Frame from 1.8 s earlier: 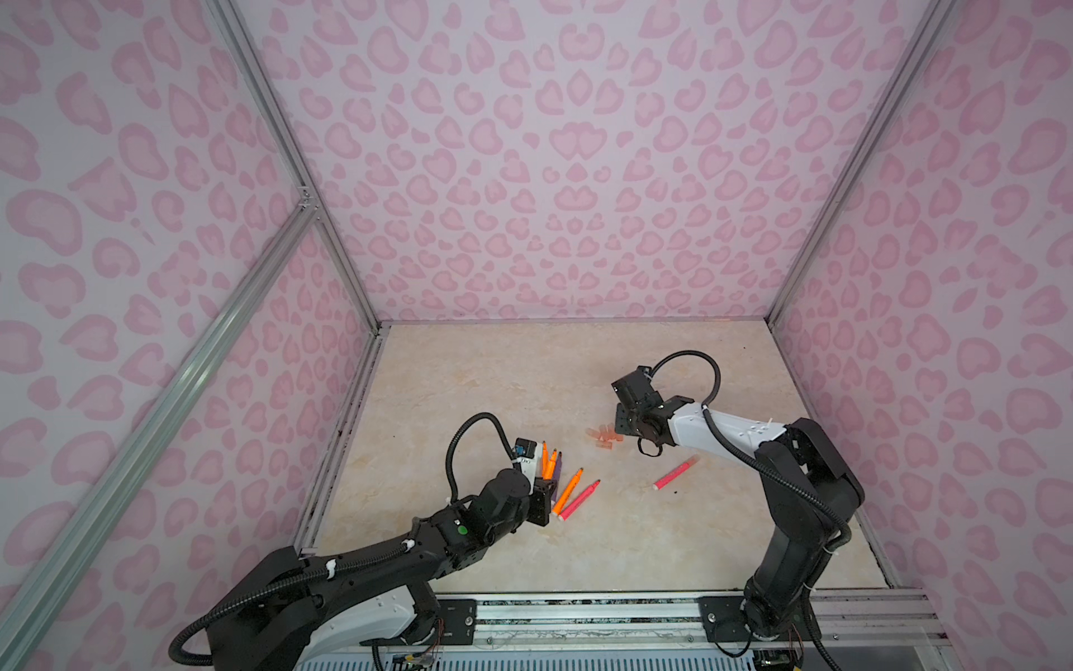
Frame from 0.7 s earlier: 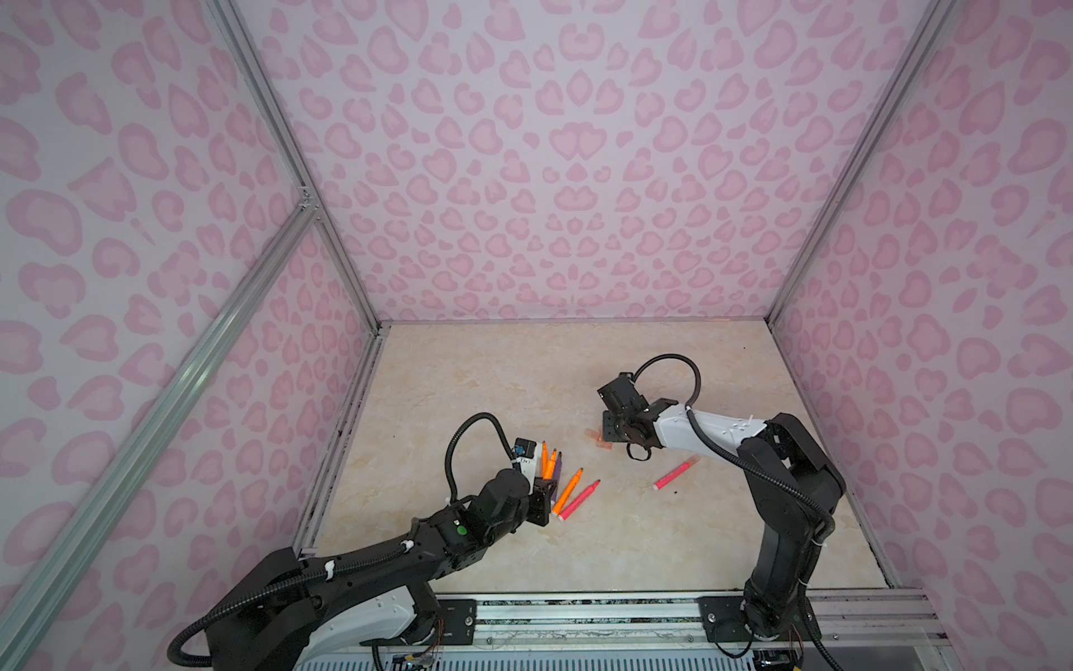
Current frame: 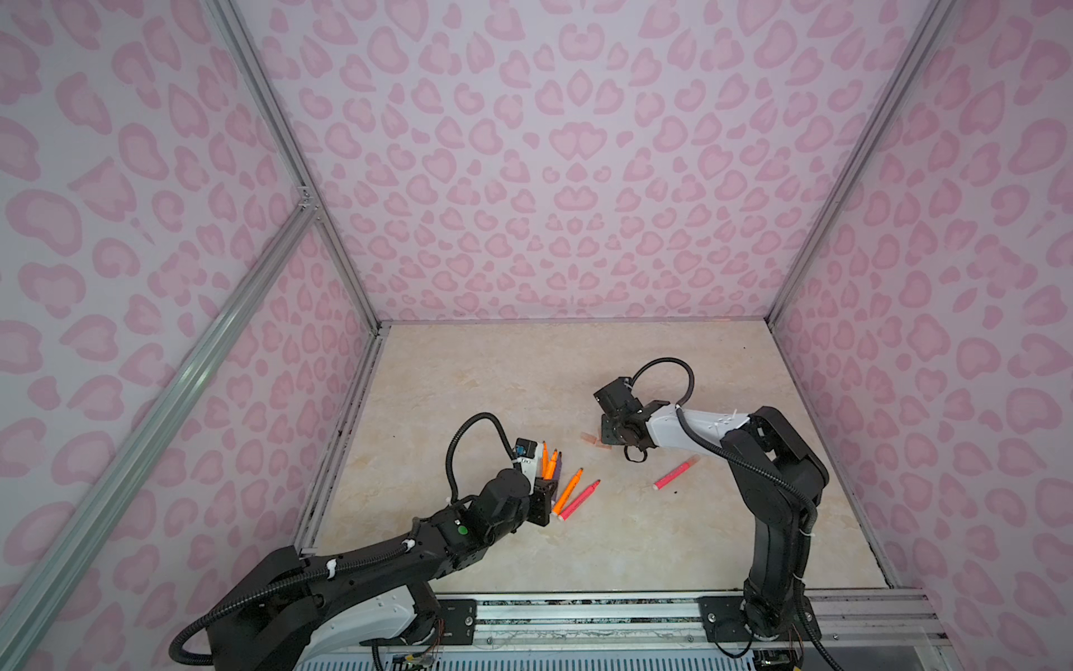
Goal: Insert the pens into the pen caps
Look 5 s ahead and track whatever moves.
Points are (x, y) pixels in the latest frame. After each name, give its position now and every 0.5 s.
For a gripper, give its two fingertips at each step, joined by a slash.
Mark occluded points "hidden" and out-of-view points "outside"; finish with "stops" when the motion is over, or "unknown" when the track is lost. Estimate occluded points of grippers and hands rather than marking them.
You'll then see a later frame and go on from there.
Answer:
orange pen: (550, 468) (550, 468) (564, 469) (587, 465) (593, 461) (595, 460) (595, 460) (601, 464) (601, 465) (585, 457) (584, 457)
robot's left gripper: (551, 482)/(556, 483) (552, 481)/(557, 483) (558, 485)/(563, 487) (592, 475)/(598, 478) (599, 471)/(604, 474) (599, 469)/(605, 472) (600, 468)/(605, 471) (605, 470)/(610, 473) (609, 468)/(613, 471) (594, 460)/(598, 463) (591, 459)/(596, 464)
robot's right gripper: (613, 430)/(622, 430) (623, 427)/(628, 428) (642, 413)/(647, 414) (618, 409)/(621, 410) (617, 408)/(620, 409) (610, 411)/(613, 412) (606, 419)/(609, 420) (611, 432)/(613, 432) (613, 431)/(614, 431) (622, 436)/(629, 432) (638, 417)/(651, 411)

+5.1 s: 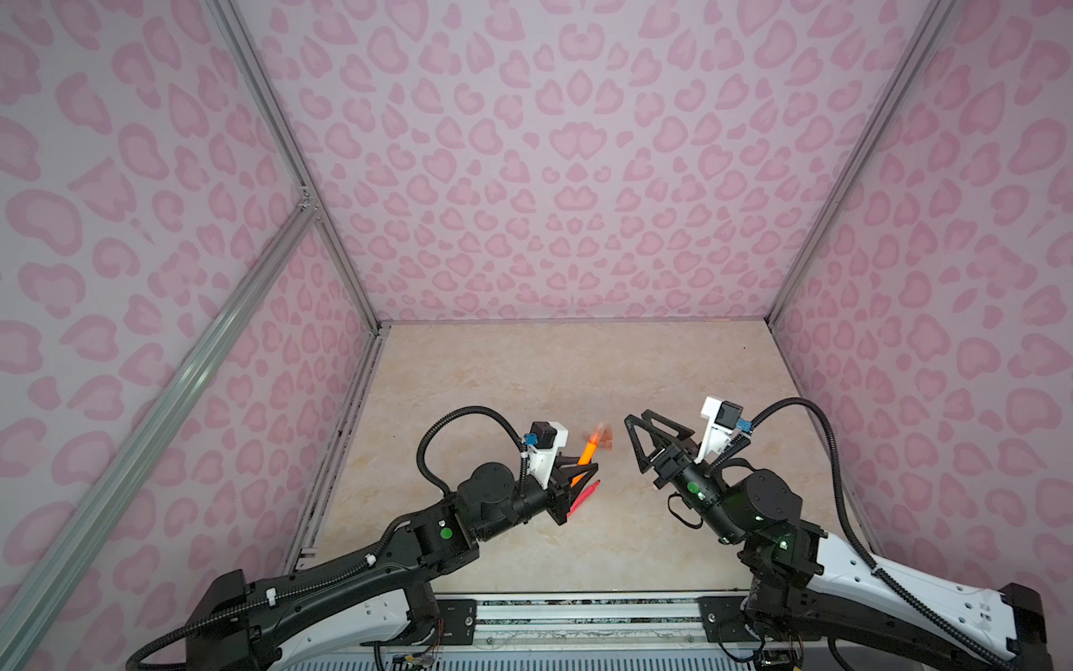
orange pen: (585, 458) (595, 469) (598, 468) (597, 459) (595, 463) (587, 461) (596, 460) (607, 465) (610, 460) (648, 454) (651, 457)
translucent pen cap: (600, 429) (610, 442) (612, 444) hidden hidden hidden (617, 445) (627, 446) hidden hidden hidden
robot's left gripper: (593, 462)/(597, 467) (603, 472)/(607, 478) (606, 471)/(611, 477) (603, 453)/(608, 458) (600, 460)/(605, 465) (590, 460)/(594, 466) (609, 463)/(613, 469) (622, 461)/(626, 467) (625, 459)/(629, 465) (569, 460)/(599, 479) (552, 491)/(581, 506)
robot's right gripper: (628, 417)/(643, 413) (606, 413)/(618, 411) (599, 412)/(601, 412) (606, 404)/(609, 405) (605, 410)/(608, 411) (590, 417)/(594, 418) (615, 417)/(619, 418) (627, 430)/(642, 429) (609, 429)/(612, 429) (669, 416)/(673, 418) (658, 430)/(661, 433)

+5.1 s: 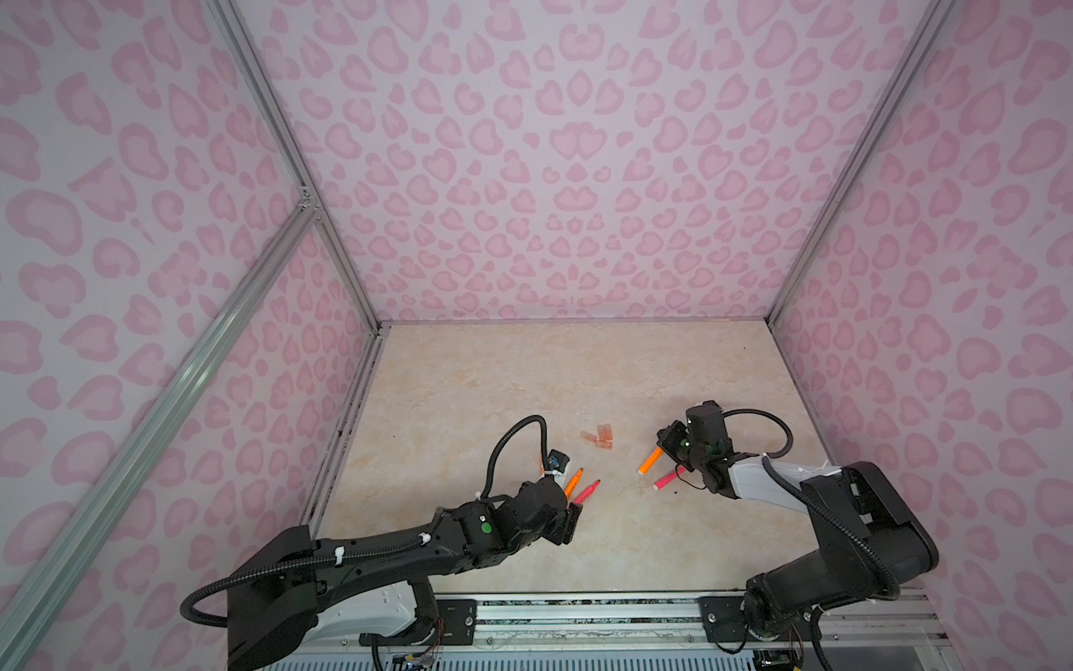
pink pen: (580, 498) (580, 498) (580, 498) hidden hidden hidden (606, 479) (610, 473) (610, 468) (606, 466) (586, 460)
robot's left gripper: (551, 493)/(581, 508) (560, 496)/(588, 512) (568, 500)/(594, 517) (570, 504)/(593, 520) (570, 510)/(586, 521) (577, 510)/(583, 514) (596, 489)/(602, 492) (607, 482)/(613, 485) (606, 478)/(617, 485) (604, 477)/(611, 481) (579, 465)/(584, 467)
robot's right gripper: (660, 433)/(663, 436) (662, 439)/(667, 443) (662, 443)/(672, 449) (660, 431)/(675, 437) (656, 433)/(672, 440) (641, 442)/(660, 449) (625, 450)/(642, 456) (614, 444)/(626, 449) (600, 445)/(603, 447) (593, 442)/(596, 443) (618, 421)/(630, 429)

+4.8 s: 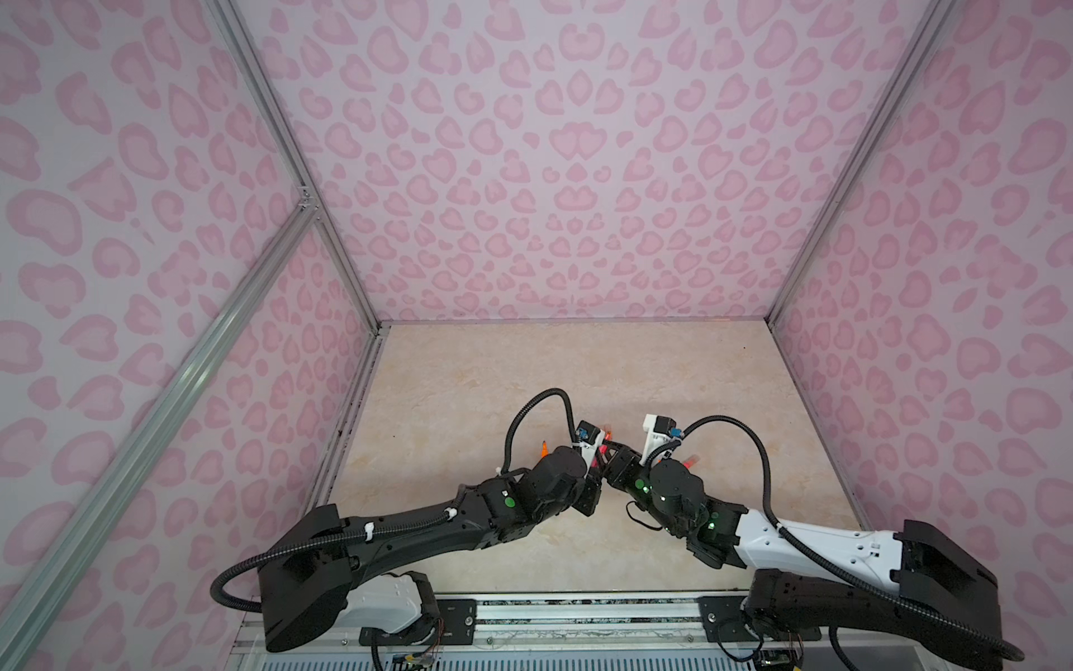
pink pen: (599, 461) (566, 458) (560, 465) (560, 466) (560, 466) (560, 466) (568, 466) (577, 466) (585, 464) (594, 462) (595, 461)
robot's left gripper: (599, 470)/(604, 473) (567, 471)/(573, 473) (565, 480)/(570, 482) (564, 481)/(569, 483) (563, 480)/(568, 483) (563, 480)/(568, 483) (565, 481)/(570, 483) (590, 484)/(595, 487) (599, 480)/(604, 482) stops
robot's right gripper: (594, 438)/(605, 444) (622, 399)/(637, 406) (609, 409)/(623, 412) (605, 421)/(619, 422) (605, 427)/(616, 428) (609, 428)/(615, 428) (629, 417)/(633, 418) (623, 412)/(626, 414) (618, 416)/(621, 416) (612, 416)/(615, 417) (607, 420)/(609, 420)

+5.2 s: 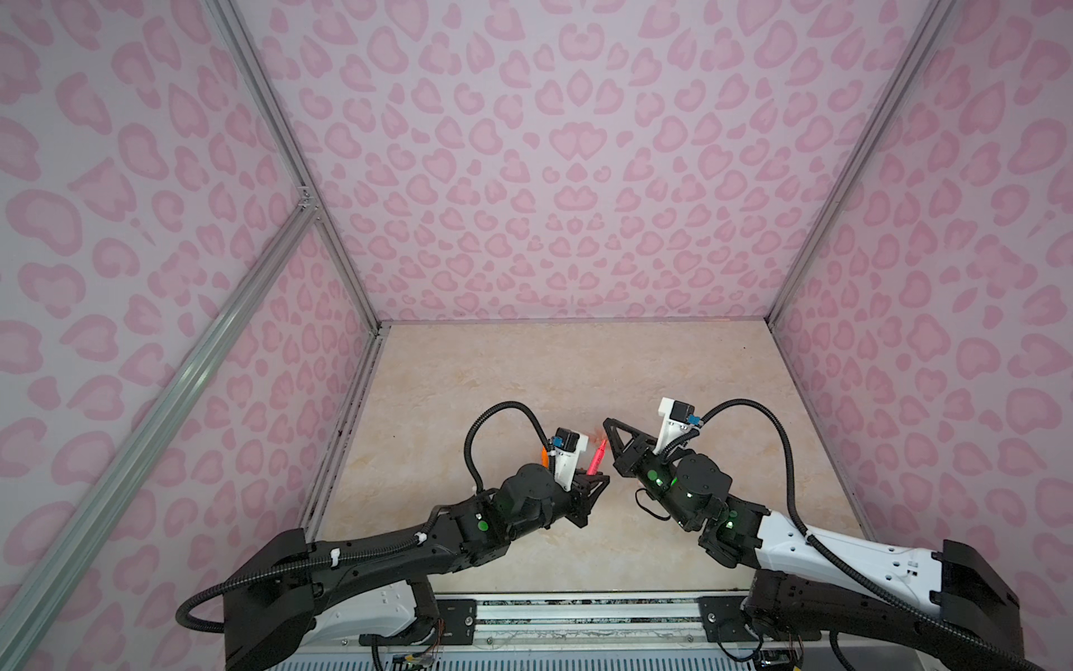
pink pen: (595, 461) (595, 461) (597, 463) (598, 462) (605, 469) (606, 471) (605, 469) (599, 464) (593, 461) (604, 462) (618, 462)
translucent pen cap: hidden (604, 436) (606, 436) (611, 436) (621, 446) (621, 450) (622, 448) (617, 446) (609, 443) hidden hidden
robot's left gripper: (604, 477)/(609, 480) (605, 475)/(609, 478) (606, 478)/(610, 481) (607, 474)/(612, 478) (613, 483)/(617, 488) (616, 480)/(620, 485) (615, 474)/(619, 478) (611, 469)/(614, 475) (600, 465)/(604, 470) (620, 473)/(624, 479) (617, 460)/(632, 477)
robot's right gripper: (606, 421)/(609, 422) (603, 430)/(605, 431) (605, 434)/(607, 434) (651, 428)/(659, 427) (630, 423)/(642, 422) (612, 424)/(614, 424) (611, 424)/(613, 423) (609, 421)/(611, 420) (600, 422)/(603, 423) (607, 430)/(613, 429) (615, 424)/(619, 425)

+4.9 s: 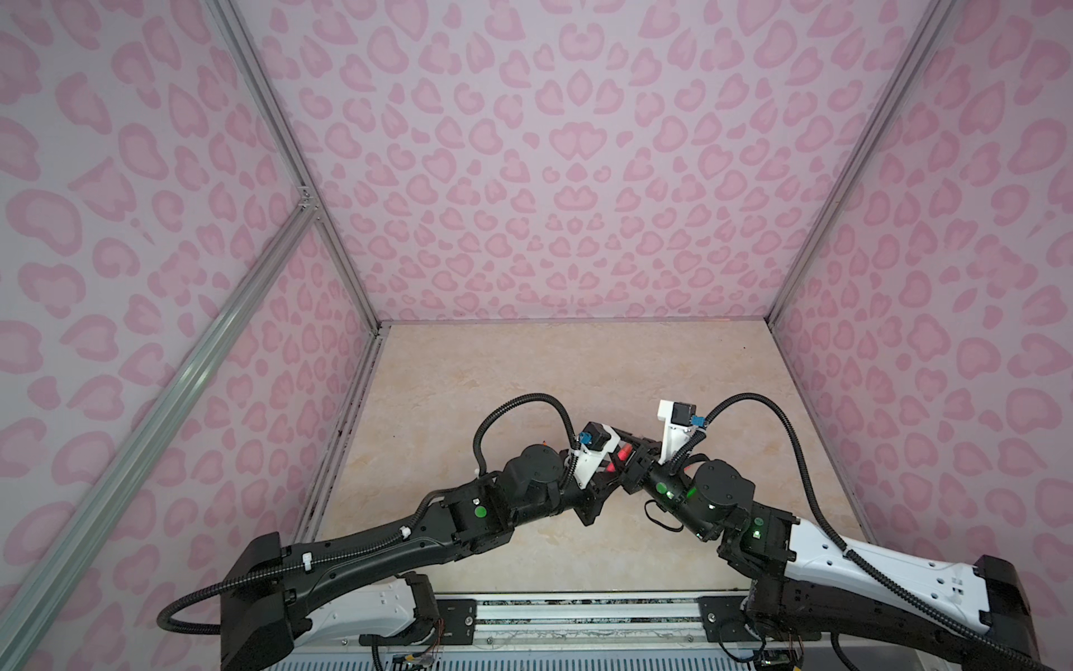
pink pen: (614, 463) (644, 455) (634, 458) (639, 466) (641, 466) (642, 466) (642, 466) (642, 466) hidden hidden hidden
orange pen: hidden (568, 490) hidden hidden hidden hidden hidden hidden (595, 463) stops
robot's left gripper: (623, 468)/(629, 477) (566, 480)/(591, 495) (566, 483)/(591, 497) (568, 484)/(593, 498) (565, 486)/(590, 500) (561, 493)/(583, 505) (567, 498)/(575, 502) (576, 491)/(580, 494) (589, 476)/(594, 479) stops
robot's right gripper: (604, 429)/(608, 428) (648, 421)/(652, 423) (631, 432)/(635, 434) (637, 439)/(642, 441) (644, 437)/(657, 441) (638, 421)/(655, 425) (641, 427)/(658, 431) (629, 440)/(647, 446) (598, 440)/(611, 445) (595, 440)/(602, 443) (595, 441)/(598, 442)

